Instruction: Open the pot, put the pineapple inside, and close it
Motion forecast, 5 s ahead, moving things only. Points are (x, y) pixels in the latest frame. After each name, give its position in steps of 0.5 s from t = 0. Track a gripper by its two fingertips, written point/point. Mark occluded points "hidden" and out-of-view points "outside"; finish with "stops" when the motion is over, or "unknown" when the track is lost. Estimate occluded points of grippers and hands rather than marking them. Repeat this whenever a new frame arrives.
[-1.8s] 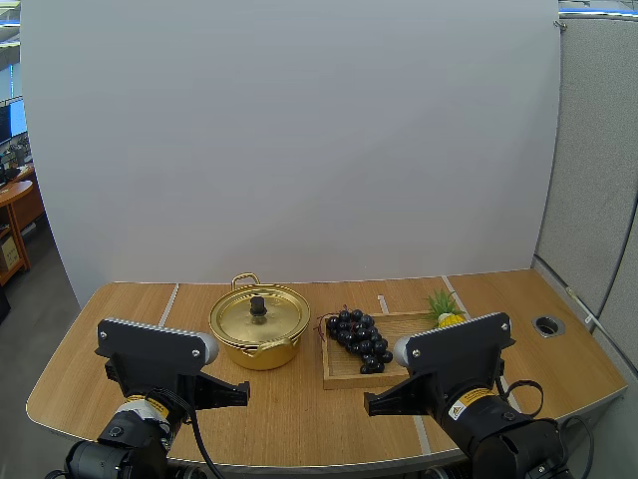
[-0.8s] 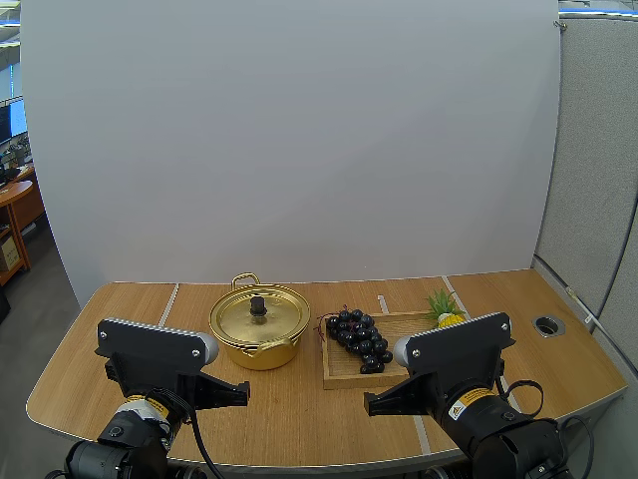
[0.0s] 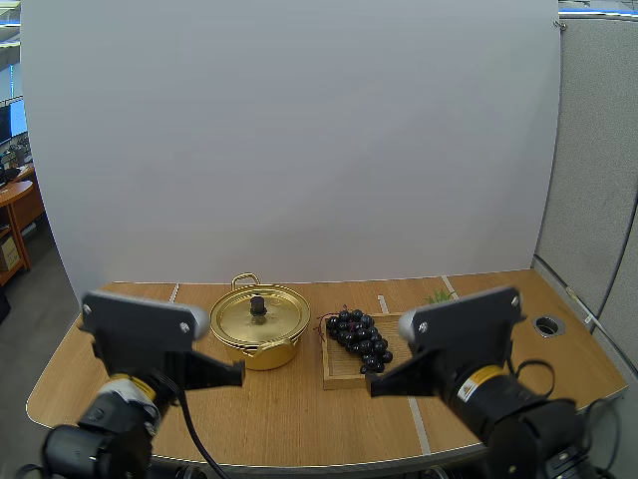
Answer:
left gripper: (165, 329)/(175, 330) (133, 288)/(165, 289) (110, 254)/(160, 255) (131, 242)/(178, 247) (174, 217)/(210, 222) (197, 237)/(229, 242) (219, 257)/(247, 263) (238, 277)/(263, 283) (245, 293)/(267, 299) (250, 304)/(269, 310) (253, 307)/(267, 311)
right gripper: (431, 334)/(441, 331) (429, 318)/(459, 311) (429, 309)/(474, 297) (430, 326)/(468, 309) (420, 331)/(441, 309) (416, 337)/(426, 308) (411, 344)/(411, 307) (408, 349)/(399, 306) stops

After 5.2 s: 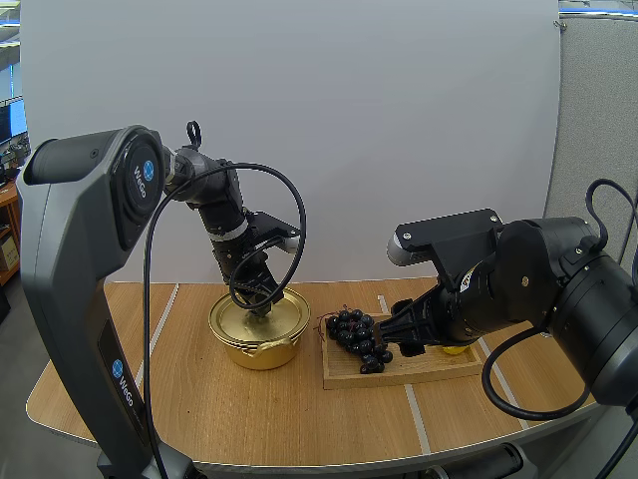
gold pot lid: (259, 315) (254, 231) (236, 117) (187, 17) hidden hidden (174, 0) (174, 0) hidden hidden hidden
left gripper: (254, 308)/(266, 311) (246, 224)/(259, 227) (227, 113)/(240, 117) outside outside outside outside outside outside outside outside
right gripper: (408, 349)/(399, 306) (408, 349)/(399, 306) (408, 349)/(399, 306) (419, 347)/(412, 304) (430, 313)/(455, 287) (440, 304)/(479, 290) (452, 311)/(494, 301) (448, 312)/(486, 304) (442, 324)/(480, 316) (440, 333)/(476, 325) (439, 339)/(475, 330)

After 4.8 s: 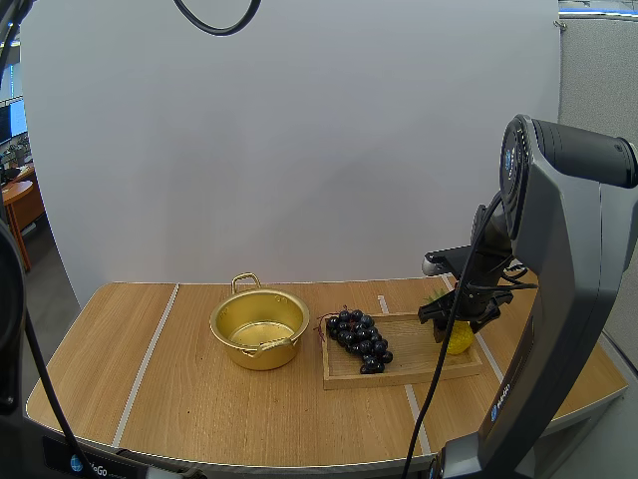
toy pineapple: (452, 325) (452, 325) (452, 325) (452, 325) (452, 325) (429, 272) (377, 242) (300, 259) (268, 278) (264, 296) (265, 315)
right gripper: (439, 338)/(475, 330) (439, 339)/(475, 330) (436, 342)/(475, 333) (437, 343)/(473, 333) (438, 343)/(472, 333) (416, 293)/(451, 280) (365, 266)/(401, 249) (290, 285)/(324, 265) (261, 304)/(292, 284) (257, 319)/(285, 298) (258, 335)/(284, 313)

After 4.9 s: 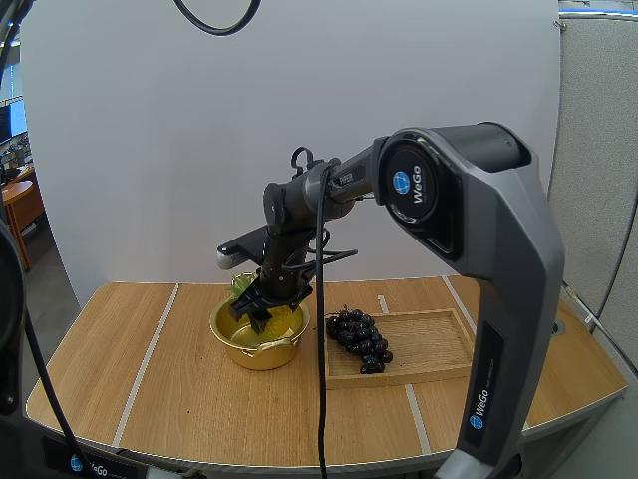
toy pineapple: (265, 310) (263, 327) stops
right gripper: (258, 331)/(284, 309) (258, 344)/(284, 322) (257, 346)/(286, 322) (258, 336)/(292, 311) (263, 317)/(300, 292) (268, 298)/(308, 273) (300, 310)/(342, 299) (347, 343)/(385, 362) (376, 347)/(403, 389) (389, 348)/(402, 371) (389, 349)/(401, 367)

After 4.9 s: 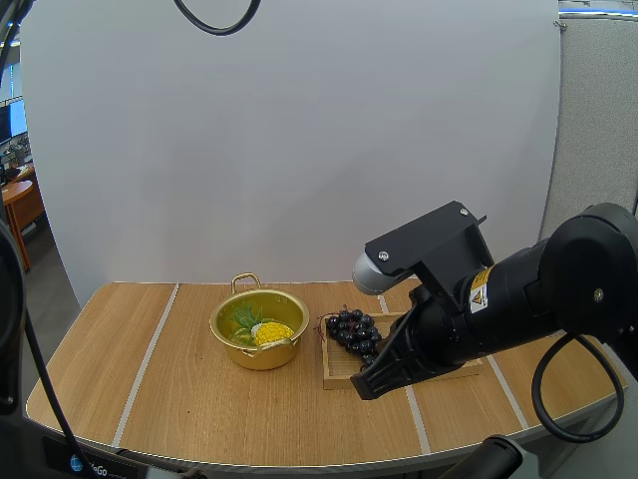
gold pot lid: hidden hidden (200, 25) (228, 120) (243, 218) (256, 273) (254, 299) (256, 308) (258, 315) stops
left gripper: outside outside (191, 20)/(205, 24) (219, 115)/(233, 119) (235, 210)/(248, 214) (250, 263)/(263, 267) (248, 291)/(261, 294) (250, 301)/(263, 304) (251, 308)/(266, 312) (247, 308)/(269, 317) (243, 303)/(270, 322)

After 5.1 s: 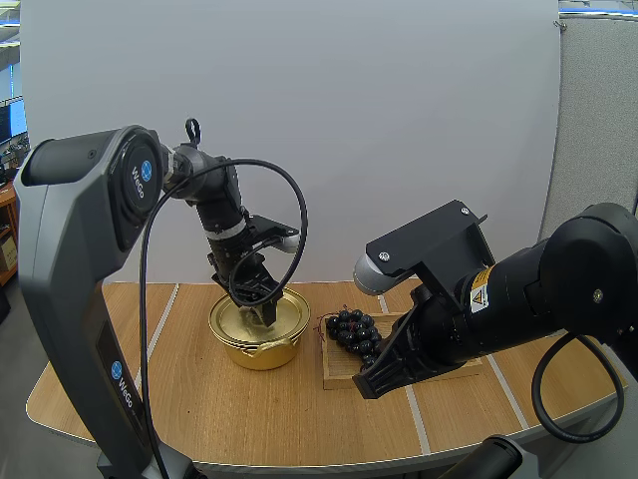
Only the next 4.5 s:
left gripper: (242, 302)/(270, 322) (223, 225)/(249, 237) (195, 130)/(218, 134) (146, 87)/(179, 40) (120, 180)/(150, 108) (70, 225)/(135, 205) (67, 251)/(124, 246) (71, 254)/(121, 250) (108, 282)/(143, 281) (146, 320)/(163, 321)
right gripper: (389, 349)/(401, 367) (389, 349)/(401, 367) (389, 349)/(401, 367) (389, 349)/(401, 367) (400, 339)/(414, 357) (419, 323)/(449, 334) (438, 270)/(479, 270) (436, 249)/(478, 245) (431, 284)/(461, 278) (432, 318)/(448, 314)

